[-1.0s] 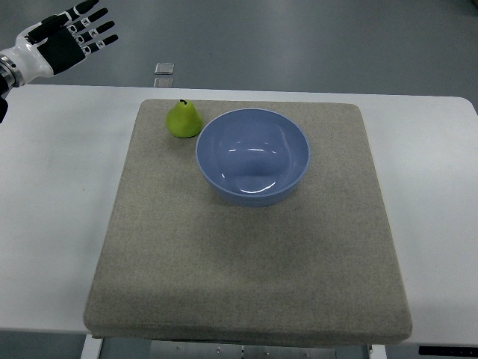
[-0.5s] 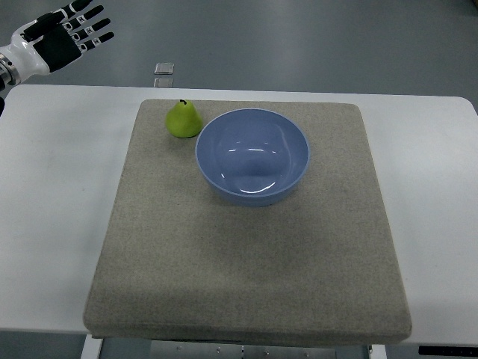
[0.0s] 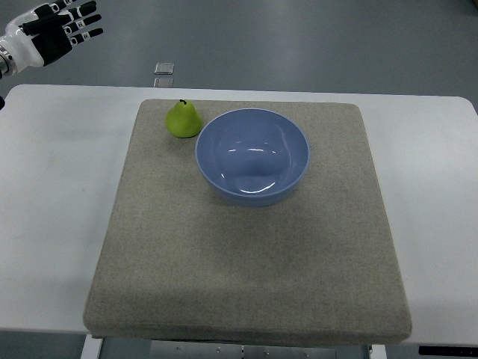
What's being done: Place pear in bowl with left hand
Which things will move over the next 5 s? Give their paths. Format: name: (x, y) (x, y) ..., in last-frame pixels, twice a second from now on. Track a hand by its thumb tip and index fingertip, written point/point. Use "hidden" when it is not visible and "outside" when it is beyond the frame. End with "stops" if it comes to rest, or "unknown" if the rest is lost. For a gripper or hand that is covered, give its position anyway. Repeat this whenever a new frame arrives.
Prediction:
green pear: (184, 120) (184, 120) (184, 120) (184, 120) (184, 120) (184, 120) (184, 120) (183, 120) (182, 120) (193, 107) (208, 88)
white and black robot hand: (95, 5)/(88, 0) (129, 56)/(126, 10) (154, 118)/(179, 70) (171, 130)/(198, 83) (180, 142)/(207, 95) (182, 142)/(208, 96) (179, 141)/(204, 95) (179, 143)/(202, 104) (179, 142)/(198, 108) (189, 133)/(212, 97) (203, 119)/(233, 79)

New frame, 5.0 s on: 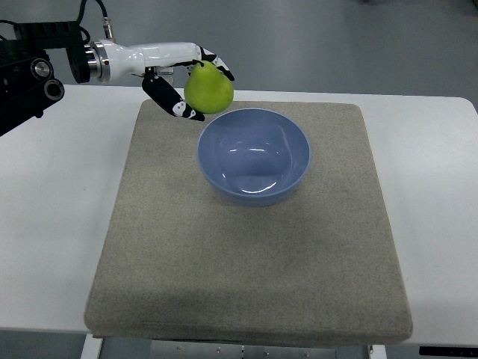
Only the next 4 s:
green pear: (208, 88) (232, 117) (256, 146) (266, 168) (245, 173) (242, 173) stops
white and black robot hand: (203, 119)/(233, 79) (214, 132)/(247, 85) (224, 144)/(262, 90) (224, 134)/(258, 71) (174, 66)/(178, 10) (121, 44)/(113, 14) (115, 49)/(110, 29) (120, 57)/(120, 44) (122, 62)/(125, 53)

